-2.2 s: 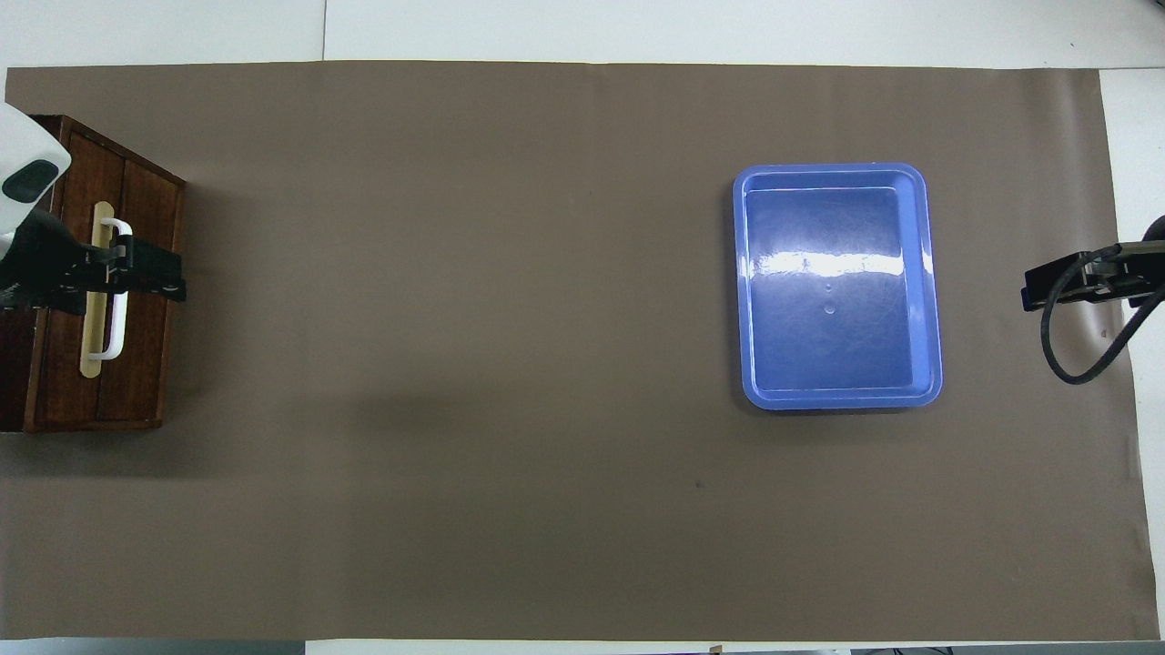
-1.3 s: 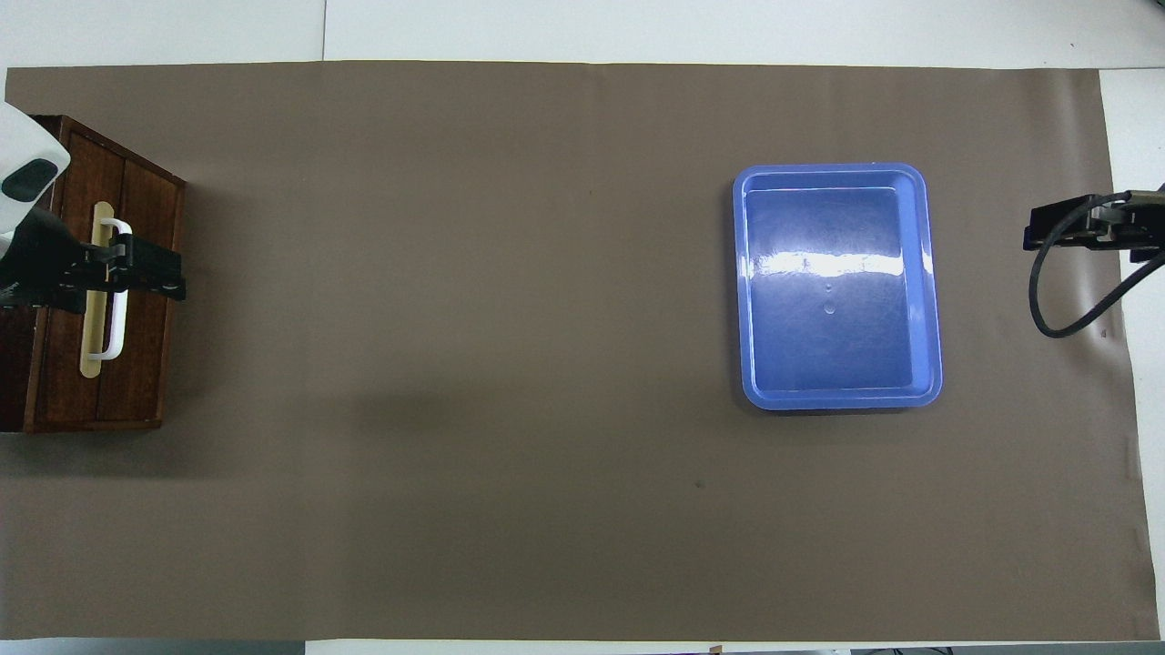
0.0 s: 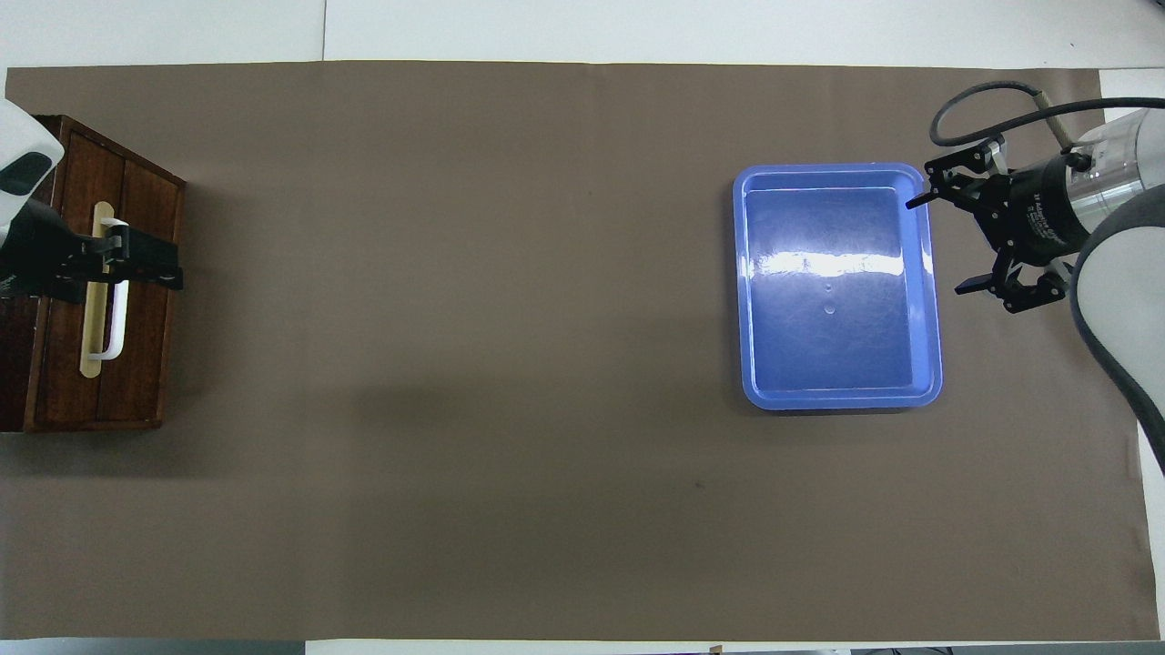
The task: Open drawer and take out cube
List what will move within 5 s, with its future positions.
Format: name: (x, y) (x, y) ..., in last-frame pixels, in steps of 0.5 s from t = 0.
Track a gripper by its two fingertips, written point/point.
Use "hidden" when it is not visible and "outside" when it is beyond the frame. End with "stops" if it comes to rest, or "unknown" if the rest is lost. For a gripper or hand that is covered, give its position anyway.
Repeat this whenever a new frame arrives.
wooden drawer with white handle: (87, 284) (87, 284) (87, 284) (87, 284) (87, 284) (91, 284) (124, 284) (143, 284) stops
robot's left gripper: (173, 276)/(79, 290) (165, 257)/(65, 260) (202, 248)/(110, 237) (182, 252)/(96, 241) (199, 263)/(117, 251) (242, 259)/(162, 247) (318, 263)/(242, 255) (335, 266)/(260, 258) (336, 258)/(258, 254) (298, 218)/(213, 241) (145, 182)/(86, 248)
robot's right gripper: (959, 282)/(914, 204) (944, 292)/(902, 213) (943, 310)/(898, 232) (932, 303)/(896, 221) (889, 287)/(862, 203) (805, 258)/(785, 177) (758, 264)/(740, 187) (730, 267)/(712, 192) (692, 279)/(677, 204) (682, 282)/(666, 208) (682, 282)/(666, 208)

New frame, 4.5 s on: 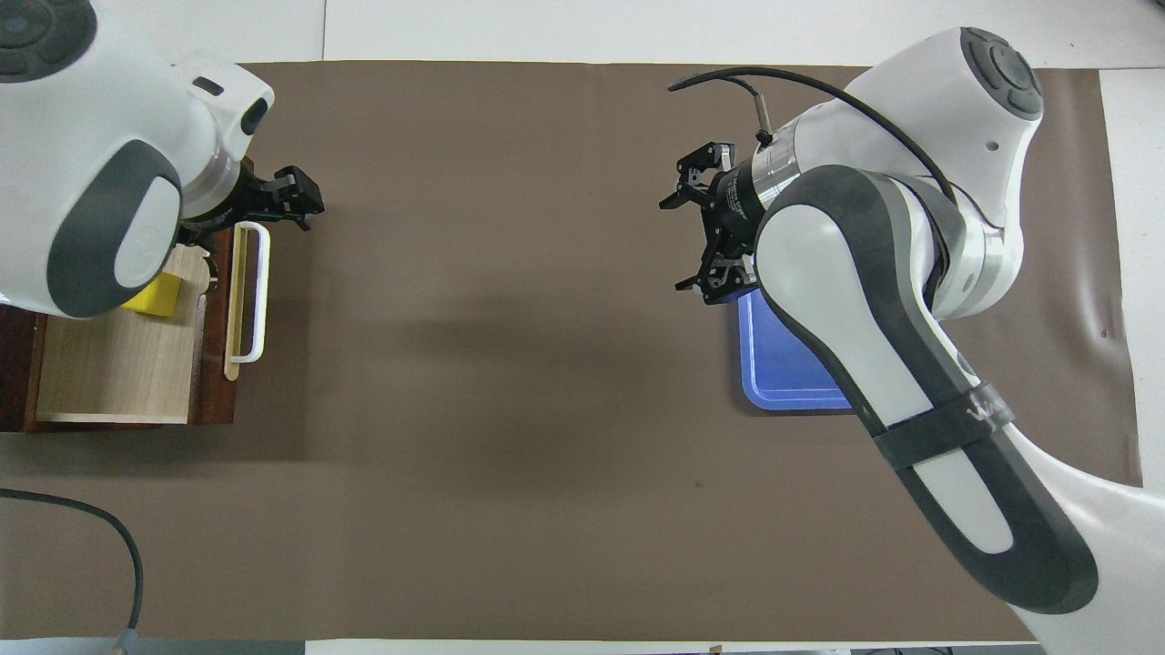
yellow cube: (144, 289) (144, 289) (144, 289) (144, 289) (144, 289) (144, 289) (144, 289) (137, 270) (208, 235) (347, 235) (462, 237)
robot's left gripper: (288, 213)/(204, 240) (137, 182)/(80, 249) (119, 202)/(83, 275) (128, 231)/(100, 302) (138, 248)/(117, 318) (129, 249)/(112, 321) (128, 252)/(117, 315) (121, 247)/(115, 290) (172, 209)/(167, 257) (346, 219)/(357, 265) (450, 226)/(467, 272)
robot's right gripper: (682, 282)/(666, 208) (682, 282)/(666, 208) (682, 282)/(666, 208) (682, 283)/(667, 209) (682, 286)/(666, 212) (682, 286)/(666, 213) (683, 286)/(666, 213) (683, 287)/(667, 214) (684, 288)/(667, 214) (684, 288)/(667, 214) (658, 295)/(637, 221)

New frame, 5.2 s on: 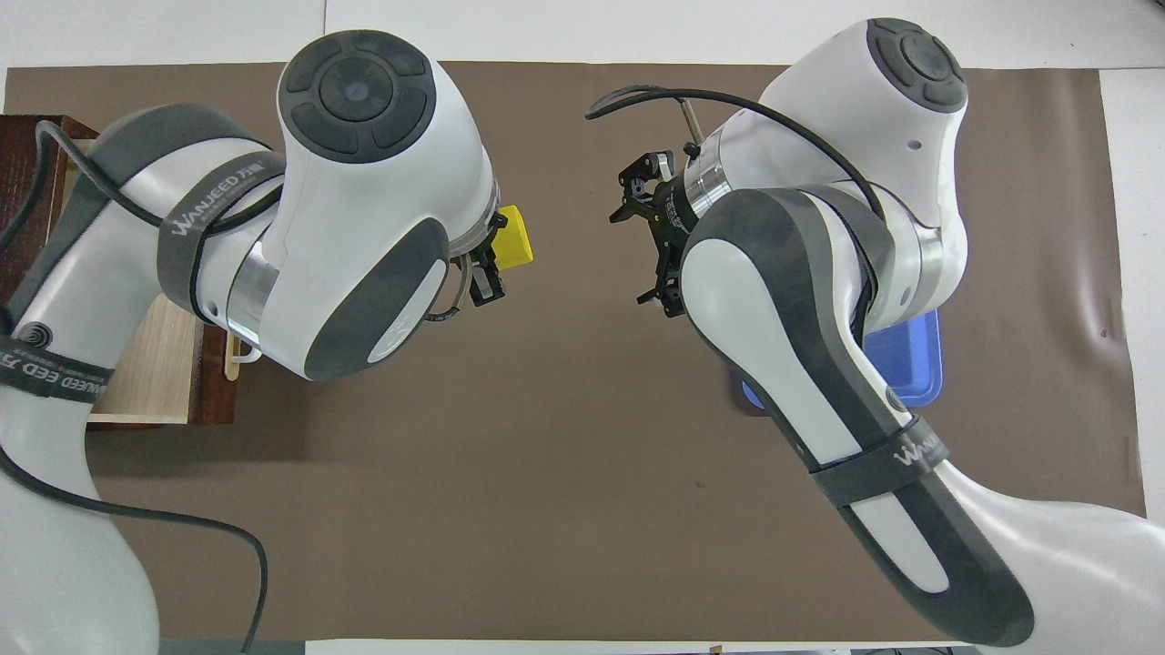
robot's right gripper: (644, 294)/(618, 220) (594, 262)/(571, 190) (558, 281)/(534, 210) (564, 285)/(540, 214) (567, 273)/(543, 198) (566, 249)/(544, 168) (578, 244)/(553, 165) (576, 247)/(554, 169) (571, 254)/(550, 178) (551, 259)/(532, 184) (538, 267)/(520, 192)

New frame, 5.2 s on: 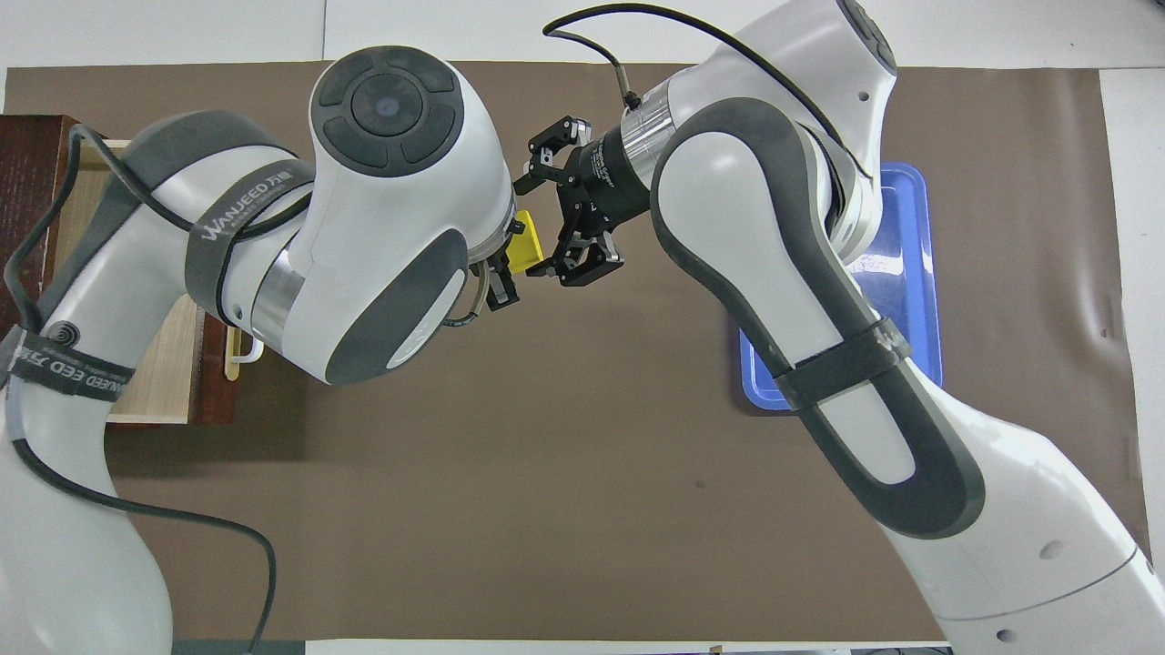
wooden drawer with white handle: (146, 284) (146, 284) (146, 284) (146, 284) (146, 284) (146, 284) (146, 284) (140, 284) (113, 284) (95, 284) (87, 284)
yellow cube: (513, 242) (513, 242) (510, 238) (510, 230) (533, 214) (685, 152) (788, 204) (825, 256) (839, 283) (839, 293) (838, 298)
robot's left gripper: (479, 228)/(498, 272) (478, 227)/(497, 272) (474, 224)/(494, 269) (463, 212)/(493, 278) (408, 199)/(428, 277) (334, 210)/(327, 286) (273, 220)/(264, 293) (234, 222)/(222, 294) (186, 215)/(171, 288) (103, 215)/(83, 288) (96, 219)/(74, 292)
robot's right gripper: (532, 269)/(514, 194) (521, 269)/(506, 207) (515, 264)/(504, 216) (516, 257)/(506, 209) (535, 240)/(527, 192) (693, 172)/(693, 127) (804, 224)/(803, 183) (823, 276)/(822, 237) (841, 303)/(839, 265) (839, 309)/(837, 272) (837, 318)/(834, 281)

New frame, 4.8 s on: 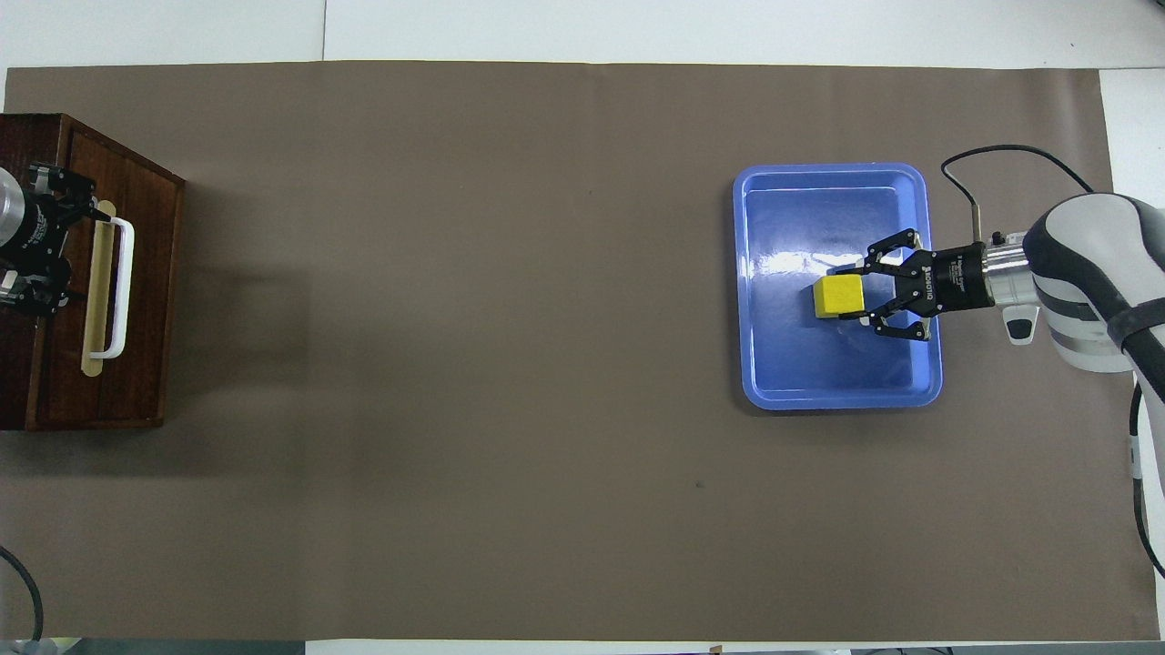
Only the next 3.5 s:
robot's left gripper: (95, 219)/(74, 292) (132, 220)/(101, 290) (187, 223)/(126, 283) (195, 285)/(104, 314) (221, 313)/(127, 326) (228, 335)/(135, 335) (213, 327)/(116, 325) (190, 329)/(93, 330)
robot's right gripper: (838, 316)/(835, 279) (840, 326)/(834, 275) (908, 311)/(887, 245) (1013, 299)/(955, 232) (1114, 297)/(1019, 269) (1116, 290)/(1021, 288) stops

